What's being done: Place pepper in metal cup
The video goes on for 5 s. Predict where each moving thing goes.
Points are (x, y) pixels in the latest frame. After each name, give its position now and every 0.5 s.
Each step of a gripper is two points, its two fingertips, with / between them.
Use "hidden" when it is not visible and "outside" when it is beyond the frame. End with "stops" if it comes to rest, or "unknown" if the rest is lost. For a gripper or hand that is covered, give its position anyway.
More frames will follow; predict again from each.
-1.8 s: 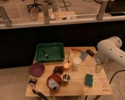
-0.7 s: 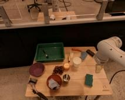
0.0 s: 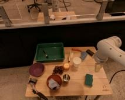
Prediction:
robot's right gripper: (96, 72)/(92, 58) (90, 61)/(87, 49) (88, 56)/(87, 44) (88, 56)/(87, 44) (80, 55)/(80, 44) (78, 54)/(78, 44) (77, 53)/(78, 44) (77, 53)/(78, 44) (77, 53)/(78, 45) (77, 54)/(77, 46) (76, 55)/(77, 46)

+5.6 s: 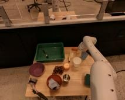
red chili pepper: (77, 50) (77, 50) (77, 50) (77, 50) (77, 50) (77, 50) (76, 50) (76, 51) (76, 49) (76, 47) (76, 47)
robot's right gripper: (76, 54)/(77, 48) (76, 54)/(77, 49) (76, 53)/(76, 48) (77, 52)/(77, 47) (77, 52)/(78, 47) (77, 52)/(78, 47) (77, 53)/(78, 48) (77, 52)/(78, 50) (76, 51)/(76, 49) (76, 48)/(76, 46) (78, 48)/(78, 46)

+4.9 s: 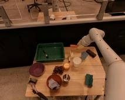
red chili pepper: (75, 46) (79, 50) (81, 51) (81, 56) (81, 65) (81, 68) (78, 69) (73, 69) (71, 70) (69, 71) (69, 71)
robot's right gripper: (77, 47)/(77, 45) (81, 52)/(81, 49) (83, 52)/(83, 50) (82, 55)/(81, 52) (83, 62)/(82, 60) (84, 66)/(82, 64) (82, 66)/(81, 64) (75, 65)/(74, 63) (75, 66)/(73, 65) (74, 66)/(72, 65) (73, 66)/(71, 65)

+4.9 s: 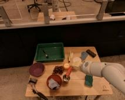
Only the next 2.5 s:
red chili pepper: (69, 71) (69, 71) (69, 72) (68, 75) (68, 76) (68, 76)
robot's right gripper: (73, 66)/(71, 65) (73, 66)/(71, 65) (73, 66)/(71, 64) (72, 70)/(70, 69) (71, 72)/(69, 70) (71, 71)/(69, 70)

